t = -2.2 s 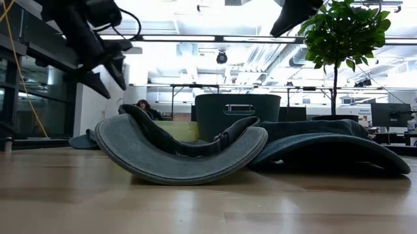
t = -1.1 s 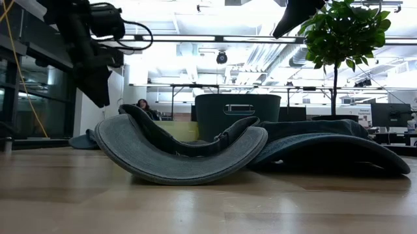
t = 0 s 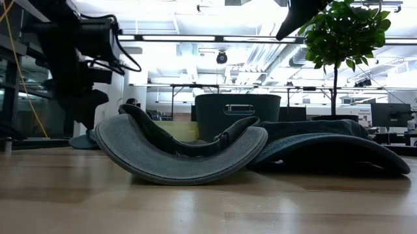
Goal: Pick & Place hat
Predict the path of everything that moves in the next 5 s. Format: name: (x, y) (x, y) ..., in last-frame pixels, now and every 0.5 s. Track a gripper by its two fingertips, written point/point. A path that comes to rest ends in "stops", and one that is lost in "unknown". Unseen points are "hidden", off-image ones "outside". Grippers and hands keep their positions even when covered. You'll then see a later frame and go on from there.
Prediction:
blue-grey baseball cap: (108, 138) (108, 138) (108, 138) (108, 138) (109, 138) (113, 137) (109, 135) (112, 114) (127, 92) (144, 76) (155, 65)
robot's left gripper: (82, 121)/(92, 127) (67, 116)/(86, 117) (68, 123)/(88, 119) (67, 135)/(87, 133) (74, 146)/(93, 144) (82, 145)/(83, 144) (78, 131)/(78, 131) (80, 104)/(80, 104) (98, 79)/(98, 79) (111, 68)/(112, 68) (122, 59)/(122, 59)
robot's right gripper: (277, 40)/(277, 40) (275, 38)/(276, 39) (275, 37)/(275, 39) (275, 37)/(274, 39) (275, 37)/(274, 39) (275, 37)/(274, 39) (275, 37)/(274, 39) (274, 36)/(274, 38) (265, 28)/(263, 29) (253, 17)/(250, 13) (226, 20)/(222, 12)

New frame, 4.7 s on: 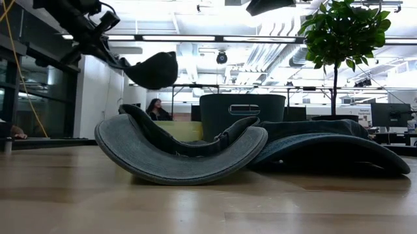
blue-grey baseball cap: (149, 71) (159, 61) (167, 55) (171, 56) (176, 58) (177, 59) (178, 60) (179, 62) (181, 61) (185, 58) (185, 59)
robot's left gripper: (116, 65)/(116, 65) (124, 58)/(124, 57) (131, 54)/(131, 53) (138, 58)/(138, 58) (139, 58)/(140, 58) (139, 57)/(139, 57) (143, 54)/(144, 51) (142, 54)/(144, 52) (145, 55)/(145, 54) (146, 54)/(146, 54) (152, 54)/(152, 54)
robot's right gripper: (249, 17)/(246, 13) (208, 23)/(204, 10) (187, 37)/(184, 19) (186, 43)/(184, 27) (182, 42)/(182, 30) (184, 38)/(185, 36) (186, 38)/(186, 38) (186, 40)/(186, 40) (187, 43)/(187, 43) (191, 42)/(192, 35) (199, 47)/(202, 36)

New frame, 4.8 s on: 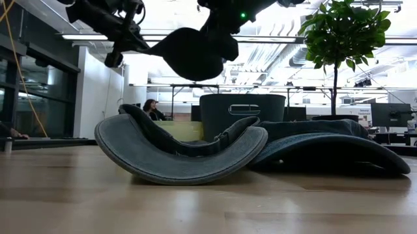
blue-grey baseball cap: (188, 54) (181, 67) (175, 82) (174, 97) (176, 113) (174, 126) (172, 130) stops
robot's left gripper: (152, 53)/(152, 53) (150, 60)/(150, 60) (141, 67)/(142, 67) (143, 85)/(143, 84) (148, 98)/(148, 98) (149, 116)/(149, 116) (141, 126)/(141, 126) (144, 124)/(150, 122) (146, 115)/(161, 110) (145, 115)/(163, 108) (141, 110)/(159, 105)
robot's right gripper: (197, 46)/(199, 36) (204, 44)/(211, 33) (235, 13)/(247, 4) outside outside outside outside outside stops

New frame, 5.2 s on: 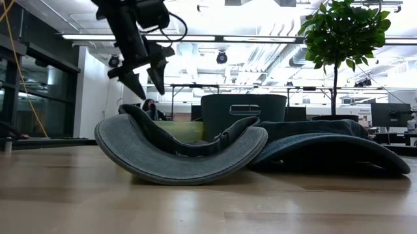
robot's left gripper: (145, 99)/(162, 95) (144, 86)/(160, 80) (144, 81)/(158, 72) (135, 62)/(147, 50) (127, 51)/(138, 37) (128, 47)/(140, 28) (134, 17)/outside outside outside stops
robot's right gripper: outside outside outside outside outside outside outside (373, 127)/(340, 108) (337, 132)/(316, 112) (340, 154)/(315, 131) (325, 152)/(307, 128)

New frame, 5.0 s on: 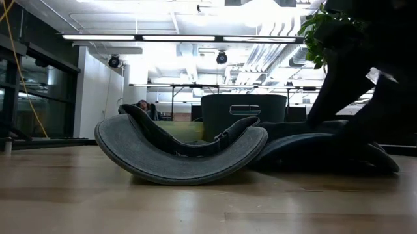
dark blue denim cap: (317, 148) (311, 148) (315, 147) (348, 119) (334, 47) hidden hidden hidden hidden hidden hidden
robot's left gripper: outside outside outside outside outside (129, 4)/outside (151, 1)/outside (161, 10)/outside (204, 9)/outside (212, 4)/outside outside
robot's right gripper: (325, 152)/(307, 128) (313, 154)/(301, 135) (323, 146)/(322, 144) (376, 47)/(375, 47) outside outside outside outside outside outside outside

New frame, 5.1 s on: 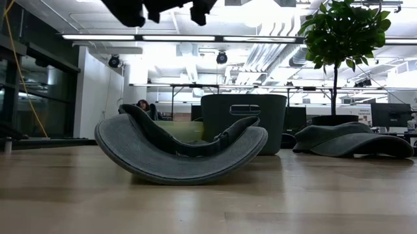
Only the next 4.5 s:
dark blue denim cap: hidden hidden hidden hidden hidden (227, 16) (196, 32) (183, 55) (180, 66) (182, 72)
robot's left gripper: outside outside outside outside (230, 4)/(230, 4) (209, 32)/(209, 32) (179, 32)/(180, 32) (158, 64)/(158, 64) (160, 66)/(160, 66) (162, 82)/(162, 82)

